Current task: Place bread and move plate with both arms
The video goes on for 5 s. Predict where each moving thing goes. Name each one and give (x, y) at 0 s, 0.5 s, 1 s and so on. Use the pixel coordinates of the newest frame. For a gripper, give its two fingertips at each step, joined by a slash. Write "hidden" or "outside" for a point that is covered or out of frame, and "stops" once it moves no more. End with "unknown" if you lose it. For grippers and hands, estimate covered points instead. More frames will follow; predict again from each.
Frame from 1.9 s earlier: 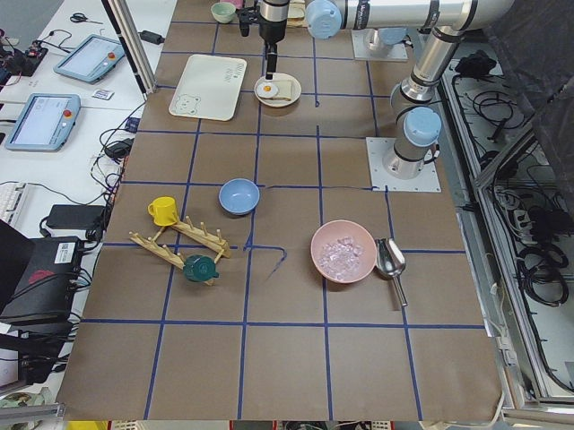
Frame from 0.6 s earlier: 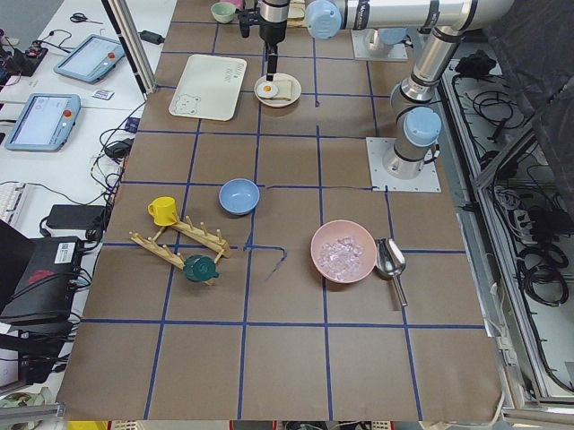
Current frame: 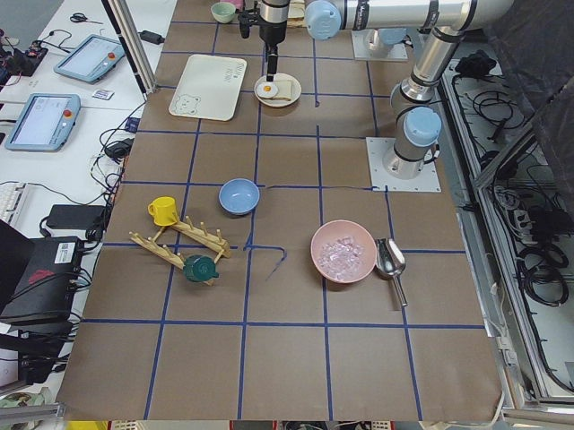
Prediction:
left gripper: (270, 81)/(271, 73) (270, 84)/(271, 77) (271, 88)/(272, 80) (272, 92)/(272, 84) (273, 97)/(274, 89) stops

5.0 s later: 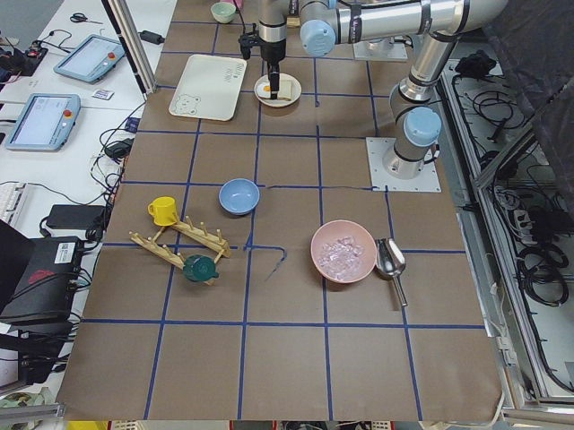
bread slice with brown crust: hidden hidden hidden hidden (283, 56) (281, 60) (278, 66) (274, 72) (274, 77) (274, 82) (274, 87)
right gripper: (291, 15)/(291, 5) (290, 20)/(290, 10) (289, 25)/(289, 15) (286, 40)/(286, 30) (283, 55)/(283, 45) (281, 64)/(281, 54) (278, 70)/(278, 60) (275, 77)/(275, 66) (275, 82)/(275, 71) (275, 86)/(275, 75) (275, 91)/(275, 79)

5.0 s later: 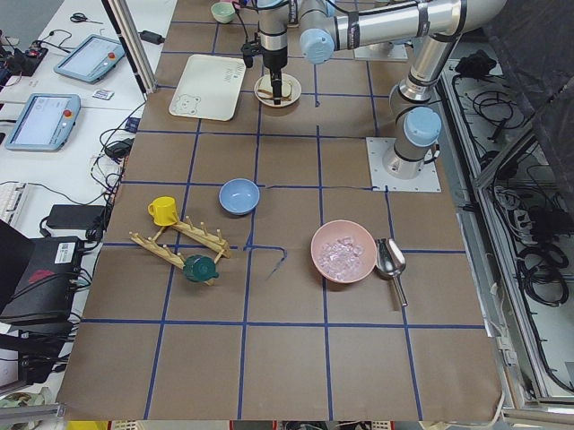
round cream plate: (278, 90) (278, 90) (278, 90) (278, 90) (278, 90) (278, 90) (277, 89) (274, 85) (270, 82) (255, 77) (233, 71)
bread slice with brown crust: (274, 87) (275, 87) (276, 86) (276, 86) (276, 86) (276, 86) (275, 85) (272, 82) (268, 78) (253, 73) (231, 68)
left gripper: (277, 104)/(277, 96) (270, 105)/(270, 97) (263, 106)/(263, 98) (257, 107)/(257, 99) (261, 108)/(261, 101) (265, 109)/(266, 103) (268, 108)/(269, 103) (268, 103)/(268, 99) (267, 98)/(268, 95) (253, 93)/(253, 90) (230, 88)/(230, 86)
right gripper: (275, 91)/(275, 80) (277, 86)/(277, 76) (279, 81)/(279, 72) (281, 77)/(281, 69) (281, 77)/(281, 71) (281, 78)/(281, 72) (280, 77)/(280, 73) (277, 73)/(277, 70) (274, 69)/(274, 66) (259, 64)/(259, 62) (239, 59)/(239, 56)

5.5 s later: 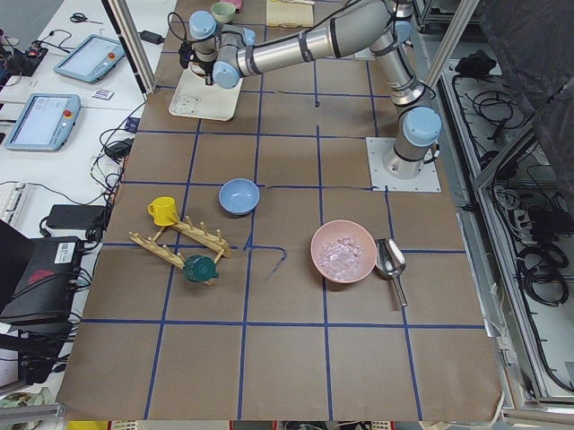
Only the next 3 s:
round cream plate: (213, 66) (208, 75) (206, 81) stops
bread slice with brown crust: (211, 63) (206, 71) (204, 77) stops
left gripper: (209, 84)/(209, 82) (202, 92)/(202, 89) (199, 96)/(199, 91) (202, 93)/(202, 86) (207, 88)/(207, 81) (230, 85)/(230, 78) (253, 82)/(253, 74)
right gripper: (220, 54)/(220, 51) (214, 62)/(214, 59) (212, 67)/(212, 62) (217, 60)/(217, 53) (224, 49)/(224, 42) (245, 41)/(245, 33) (266, 33)/(266, 25)

